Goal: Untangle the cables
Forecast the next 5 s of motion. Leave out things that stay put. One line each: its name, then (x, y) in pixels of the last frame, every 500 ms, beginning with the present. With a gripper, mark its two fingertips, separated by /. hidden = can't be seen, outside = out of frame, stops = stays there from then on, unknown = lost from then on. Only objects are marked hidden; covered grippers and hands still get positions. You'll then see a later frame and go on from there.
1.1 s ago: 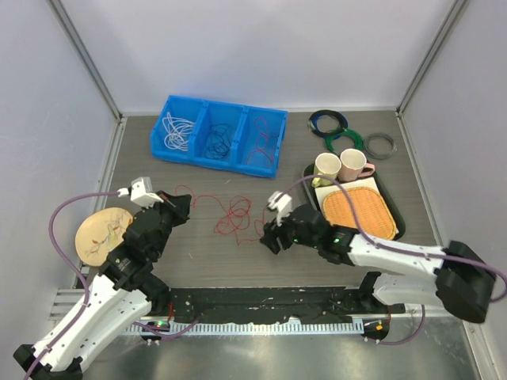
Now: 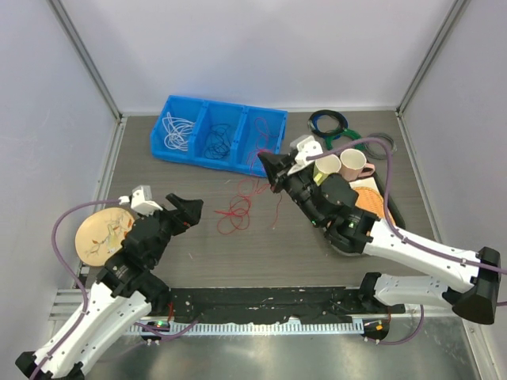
long thin red cable: (253, 190) (263, 139) (251, 129) (251, 122) (257, 111) (258, 133) (260, 142) stops
robot's left gripper: (180, 209)/(201, 200) (186, 213)/(208, 204) (184, 213)/(206, 203) (182, 214)/(205, 203) (182, 214)/(205, 204) (182, 214)/(205, 204) (182, 215)/(206, 205) (188, 217)/(211, 207) (194, 220)/(217, 210) (190, 220)/(212, 209) (190, 219)/(211, 208)
robot's right gripper: (260, 152)/(260, 152) (260, 100)/(261, 100) (245, 76)/(245, 76) (252, 66)/(252, 66) (256, 60)/(256, 60) (260, 98)/(260, 98) (259, 127)/(260, 127) (245, 122)/(265, 118) (241, 189)/(259, 178) (238, 214)/(258, 206) (234, 217)/(251, 209)

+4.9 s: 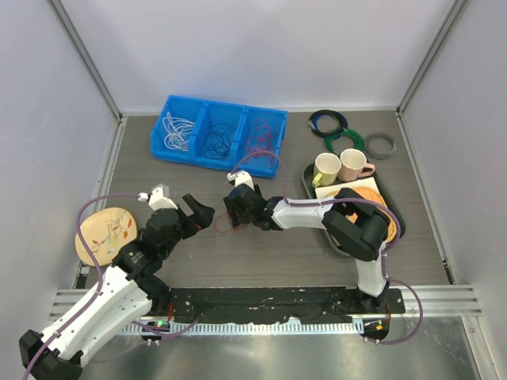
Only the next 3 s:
looped thin red cable: (233, 215) (231, 216) (238, 187) (245, 158) (255, 144) (259, 148) (260, 148)
robot's right gripper: (234, 217)/(252, 209) (237, 214)/(245, 210) (244, 203)/(244, 203) (251, 139)/(251, 139) (262, 125)/(272, 123) (265, 127)/(290, 123) (304, 197)/(330, 198)

